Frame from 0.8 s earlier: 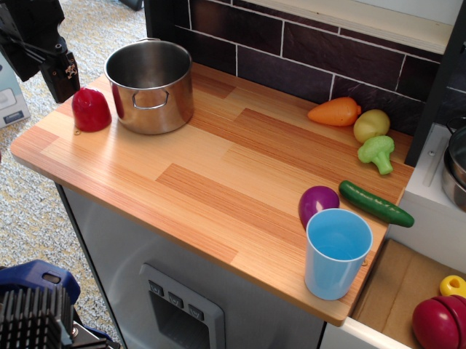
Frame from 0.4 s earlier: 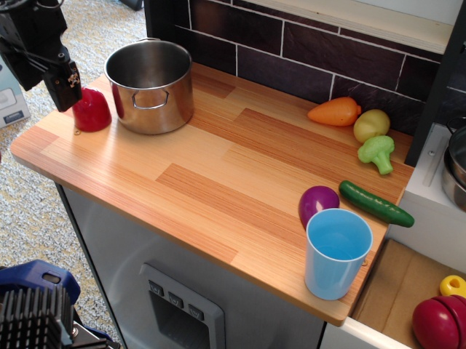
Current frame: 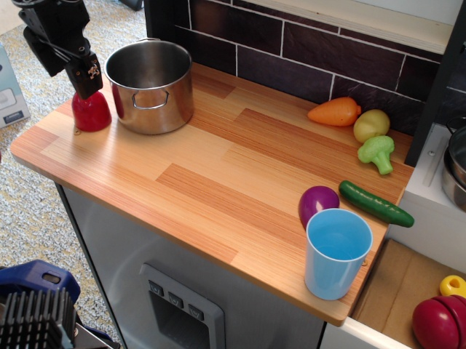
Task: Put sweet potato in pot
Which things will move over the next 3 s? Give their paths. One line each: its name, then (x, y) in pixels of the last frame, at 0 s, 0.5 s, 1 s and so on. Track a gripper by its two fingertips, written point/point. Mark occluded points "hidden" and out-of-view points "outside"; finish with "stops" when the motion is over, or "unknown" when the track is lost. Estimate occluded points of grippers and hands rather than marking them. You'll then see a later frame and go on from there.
red sweet potato piece: (91, 110) (91, 110) (91, 110) (91, 111) (92, 118) (93, 87) (95, 30)
black robot gripper: (92, 95)/(60, 71) (102, 99)/(71, 77) (97, 111)/(68, 89) (102, 126)/(75, 107) (100, 137)/(74, 121) (101, 108)/(74, 91) (103, 52)/(74, 31)

